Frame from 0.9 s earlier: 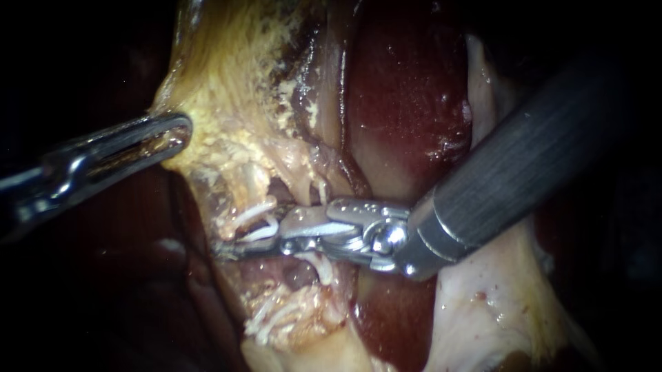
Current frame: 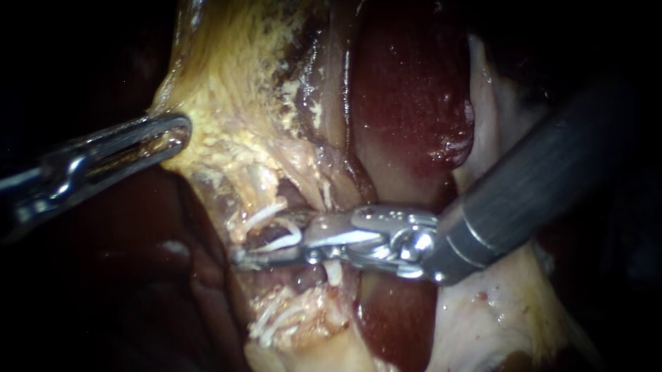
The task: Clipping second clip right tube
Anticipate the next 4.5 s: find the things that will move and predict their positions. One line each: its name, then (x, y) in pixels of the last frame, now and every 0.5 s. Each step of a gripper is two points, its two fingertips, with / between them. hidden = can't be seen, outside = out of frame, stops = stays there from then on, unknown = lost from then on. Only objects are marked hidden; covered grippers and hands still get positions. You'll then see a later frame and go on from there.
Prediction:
white surgical clip: (273, 238) (327, 235) (367, 233) (352, 234) (336, 237) (323, 249) (303, 264) (292, 271) stops
right gripper: (253, 224)/(233, 258) (304, 217)/(286, 260) (342, 212)/(326, 261) (329, 214)/(312, 261) (316, 216)/(298, 263) (296, 229)/(290, 277) (269, 248)/(271, 293) (257, 259)/(260, 298) (257, 264)/(259, 288) (259, 266)/(259, 277)

